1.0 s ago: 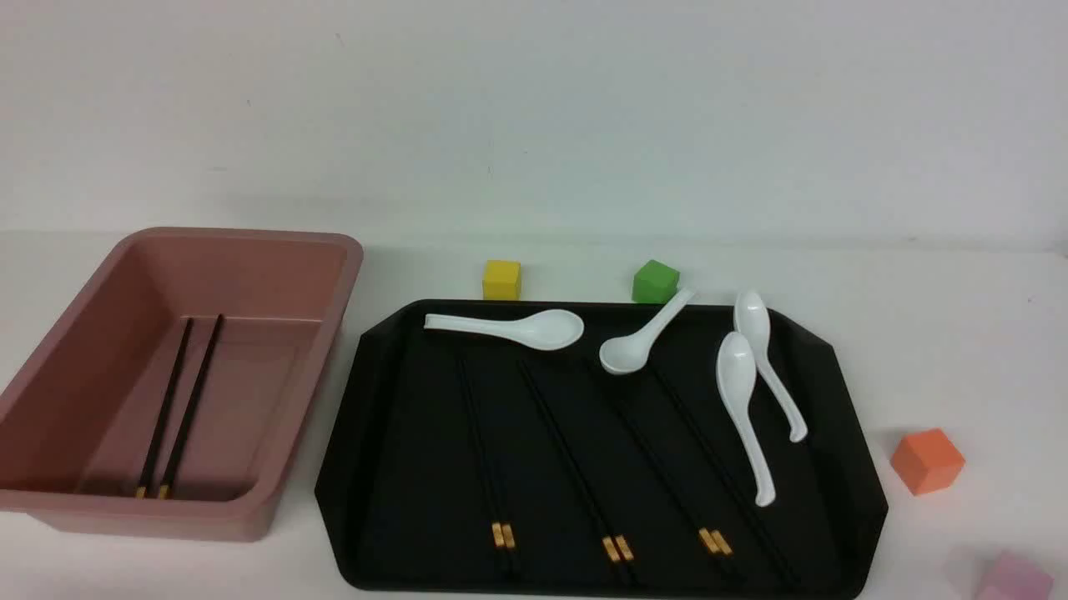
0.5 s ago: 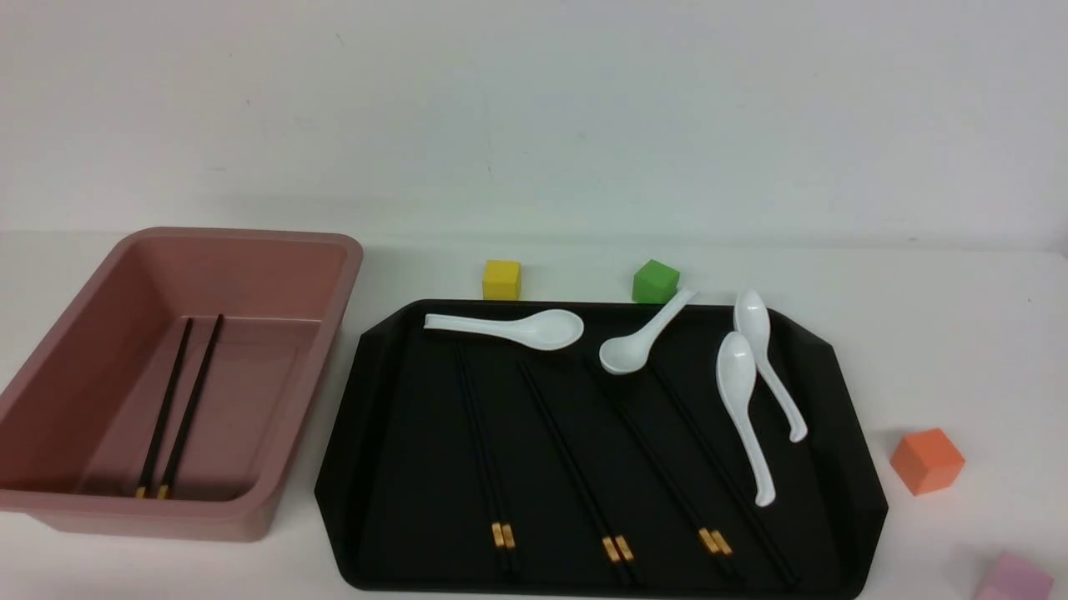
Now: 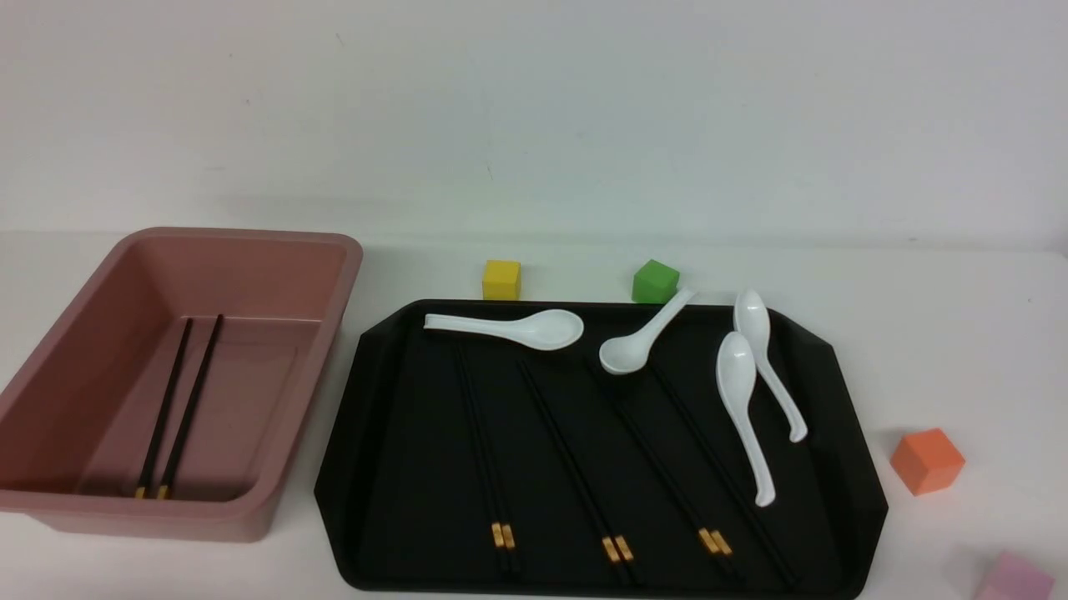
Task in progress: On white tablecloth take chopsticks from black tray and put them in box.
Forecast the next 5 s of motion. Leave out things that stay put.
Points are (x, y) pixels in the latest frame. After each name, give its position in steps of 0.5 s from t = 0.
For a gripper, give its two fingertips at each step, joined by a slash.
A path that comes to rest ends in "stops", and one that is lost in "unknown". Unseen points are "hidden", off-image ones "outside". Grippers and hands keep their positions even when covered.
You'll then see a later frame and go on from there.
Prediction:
black chopstick with gold band: (481, 462) (481, 462) (481, 462) (481, 462) (481, 462) (481, 462) (366, 431) (252, 401) (174, 380) (169, 420) (169, 420)
black chopstick with gold band: (491, 462) (491, 462) (491, 462) (491, 462) (491, 462) (491, 462) (376, 431) (261, 401) (182, 380) (219, 420) (219, 420)
robot's left gripper: outside outside (290, 547)/(290, 547) (484, 528)/(511, 518) (483, 486)/(528, 471) (478, 506)/(509, 499) (489, 419)/(507, 417) (228, 331)/(248, 328) (159, 415)/(178, 414) (144, 431)/(190, 425) (114, 453)/(114, 453)

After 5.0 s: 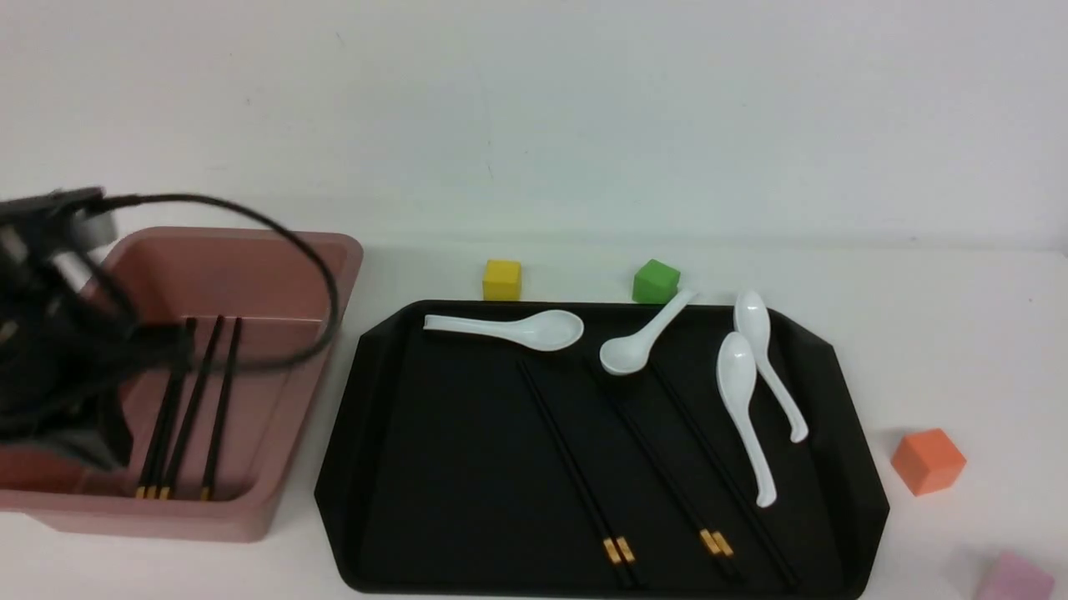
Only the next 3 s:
robot's left gripper: (114, 453)/(114, 453) (152, 567)/(152, 567) (113, 528)/(113, 528) (52, 598)/(52, 598) outside stops

